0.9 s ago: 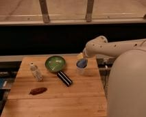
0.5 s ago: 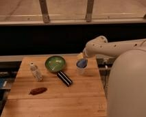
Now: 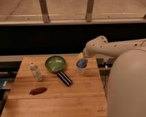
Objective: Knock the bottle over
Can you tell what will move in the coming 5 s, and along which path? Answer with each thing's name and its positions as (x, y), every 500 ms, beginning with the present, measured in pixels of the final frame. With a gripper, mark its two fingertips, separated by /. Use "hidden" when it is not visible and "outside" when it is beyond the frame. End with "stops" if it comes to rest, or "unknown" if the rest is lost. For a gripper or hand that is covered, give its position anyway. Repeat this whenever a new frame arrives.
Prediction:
robot's right gripper: (77, 59)/(91, 55) (77, 59)/(91, 55) (77, 59)/(91, 55) (77, 59)/(91, 55) (77, 56)/(91, 52) (69, 53)/(82, 47) (57, 54)/(69, 47) (47, 63)/(57, 54) (47, 63)/(58, 54) (44, 67)/(54, 57) (39, 73)/(47, 62)

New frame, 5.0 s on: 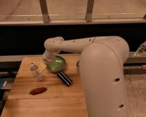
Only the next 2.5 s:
clear plastic water bottle: (36, 72) (36, 72) (36, 71) (35, 69) (29, 58) (39, 71)
robot's right gripper: (39, 73)/(47, 62) (36, 76)/(43, 65) (32, 74)/(40, 63) (31, 69)/(38, 58) (31, 67)/(38, 56) (31, 67)/(38, 56)

